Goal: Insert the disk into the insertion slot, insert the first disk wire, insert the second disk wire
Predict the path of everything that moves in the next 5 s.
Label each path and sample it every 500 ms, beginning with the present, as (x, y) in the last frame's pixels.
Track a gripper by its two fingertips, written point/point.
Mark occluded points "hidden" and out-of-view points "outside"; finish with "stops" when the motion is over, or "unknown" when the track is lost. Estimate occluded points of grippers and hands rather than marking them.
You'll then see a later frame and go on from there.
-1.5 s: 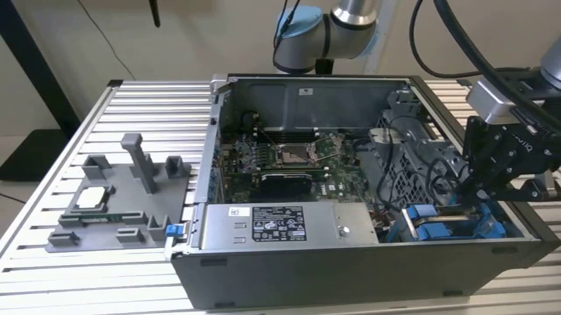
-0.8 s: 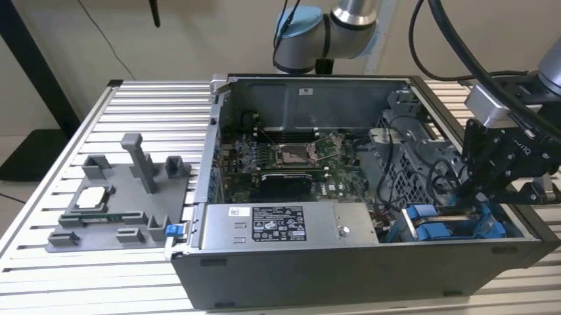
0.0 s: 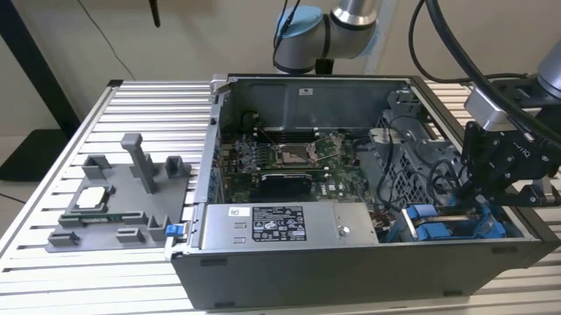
gripper: (466, 199)/(466, 199) (466, 200)/(466, 200) (467, 200)/(467, 200) (466, 199)/(466, 199) (465, 200)/(465, 200) (464, 203)/(464, 203) (463, 203)/(463, 203) (455, 172)/(487, 223) (461, 162)/(496, 214) (464, 158)/(500, 210) (466, 154)/(503, 207)

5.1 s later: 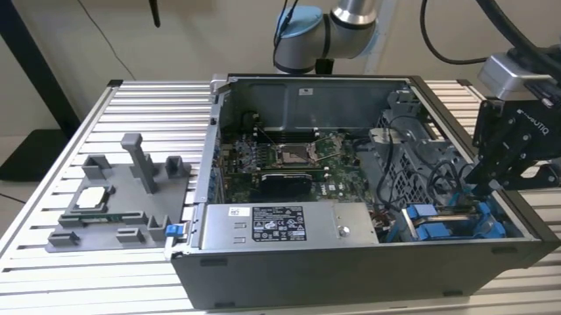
gripper: (466, 154)/(503, 206) (471, 154)/(508, 206) (478, 148)/(518, 200) (485, 145)/(526, 197) (491, 143)/(533, 194) (487, 142)/(527, 192) (484, 140)/(521, 189) (482, 141)/(518, 191) (479, 142)/(514, 192) (476, 139)/(509, 189) (475, 138)/(507, 188)

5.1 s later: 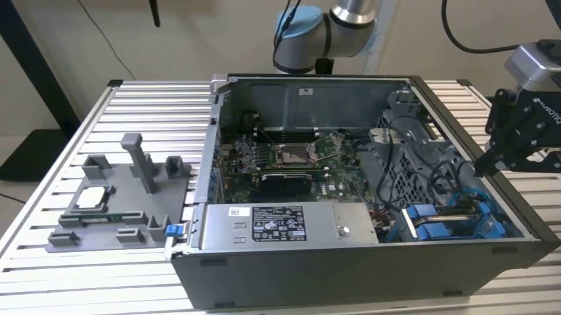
black disk cable: (449, 174) (448, 173) (447, 172) (444, 171) (442, 169) (438, 167) (433, 165) (432, 167) stops
gripper: (480, 153)/(495, 177) (484, 167)/(484, 167) (483, 166)/(483, 166) (480, 162)/(480, 162) (475, 160)/(475, 160) (468, 158)/(468, 158) (458, 159)/(458, 159) (457, 165)/(457, 165) (458, 171)/(458, 171) (460, 175)/(460, 175) (453, 178)/(453, 178)

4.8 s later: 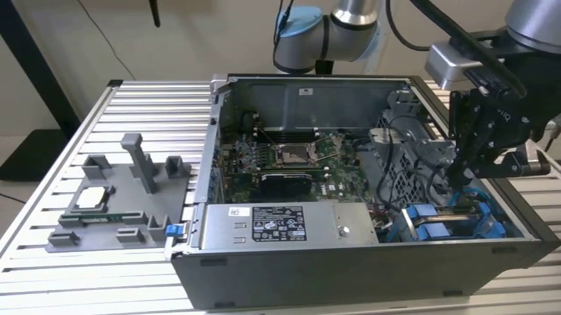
gripper: (458, 177)/(458, 177) (447, 179)/(447, 179) (447, 181)/(447, 181) (447, 184)/(447, 184) (453, 186)/(453, 186) (459, 190)/(459, 190) (459, 191)/(459, 191) (457, 194)/(457, 194) stops

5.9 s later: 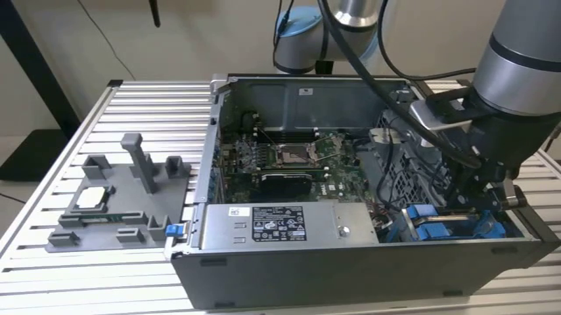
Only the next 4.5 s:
gripper: (455, 199)/(455, 199) (455, 200)/(455, 200) (454, 200)/(454, 200) (453, 202)/(453, 202) (443, 169)/(476, 222) (449, 161)/(483, 215) (450, 157)/(486, 211) (449, 157)/(484, 211) (452, 153)/(488, 207) (458, 143)/(496, 197)

